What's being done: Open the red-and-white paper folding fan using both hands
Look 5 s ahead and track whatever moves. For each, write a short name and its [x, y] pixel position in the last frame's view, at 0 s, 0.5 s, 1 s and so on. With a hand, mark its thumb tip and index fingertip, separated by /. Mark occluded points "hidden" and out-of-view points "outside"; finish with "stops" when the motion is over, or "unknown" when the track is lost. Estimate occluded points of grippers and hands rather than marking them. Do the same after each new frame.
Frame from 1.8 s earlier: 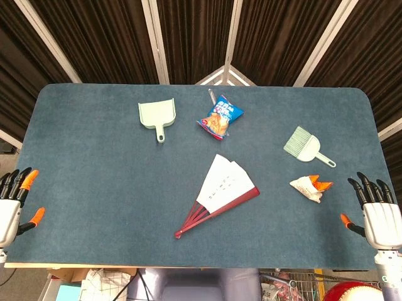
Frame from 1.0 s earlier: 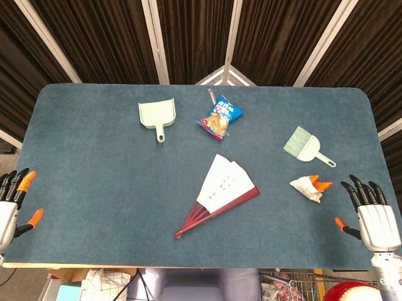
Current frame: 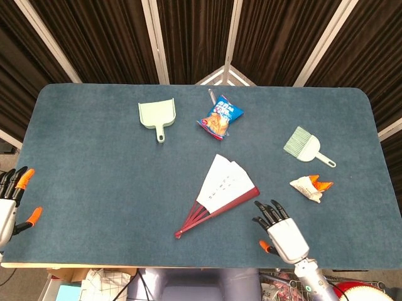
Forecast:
red-and-white paper folding fan: [221, 190] [221, 190] [221, 190] [221, 190] [221, 190] [221, 190] [220, 189] [221, 190] [220, 193] [218, 188] [212, 176]
right robot hand: [261, 242]/[254, 219] [246, 235]/[239, 213] [232, 228]/[225, 207] [225, 223]/[217, 204] [219, 221]/[212, 203] [215, 219]/[209, 204] [212, 217]/[207, 205] [212, 217]/[207, 206] [211, 218]/[207, 207] [212, 204]/[209, 195] [209, 184]/[207, 175]

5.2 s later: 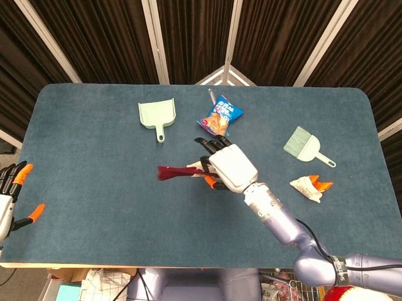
red-and-white paper folding fan: [209, 171] [174, 190] [154, 199] [145, 205] [144, 206] [147, 207] [148, 206] [150, 199] [157, 186] [173, 172] [188, 159]
left robot hand: [43, 204]/[31, 165] [63, 210]/[58, 171] [93, 211]/[92, 177] [116, 217]/[121, 187] [132, 217]/[134, 193] [138, 216]/[136, 196] [133, 212]/[133, 198] [121, 205]/[122, 196] [111, 197]/[111, 190] [114, 188]/[114, 182] [114, 186]/[114, 181]
right robot hand: [206, 177]/[205, 168] [169, 194]/[167, 186] [146, 207]/[144, 199] [139, 214]/[135, 205] [139, 215]/[135, 207] [143, 214]/[140, 205] [149, 211]/[146, 202] [165, 200]/[164, 192] [191, 187]/[190, 179] [215, 180]/[214, 173] [234, 176]/[234, 168]

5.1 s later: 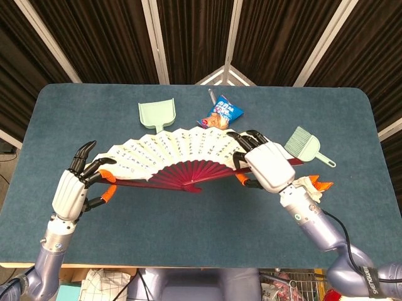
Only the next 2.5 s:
red-and-white paper folding fan: [190, 157] [193, 160] [217, 164] [230, 168] [234, 171] [234, 171]
left robot hand: [114, 186]/[114, 181] [121, 191]/[121, 185] [126, 191]/[128, 187] [123, 191]/[125, 164] [100, 189]/[97, 160] [73, 193]/[72, 163]
right robot hand: [237, 175]/[237, 167] [243, 178]/[243, 171] [255, 182]/[254, 174] [273, 186]/[260, 158] [299, 193]/[285, 159] [301, 197]/[289, 158]

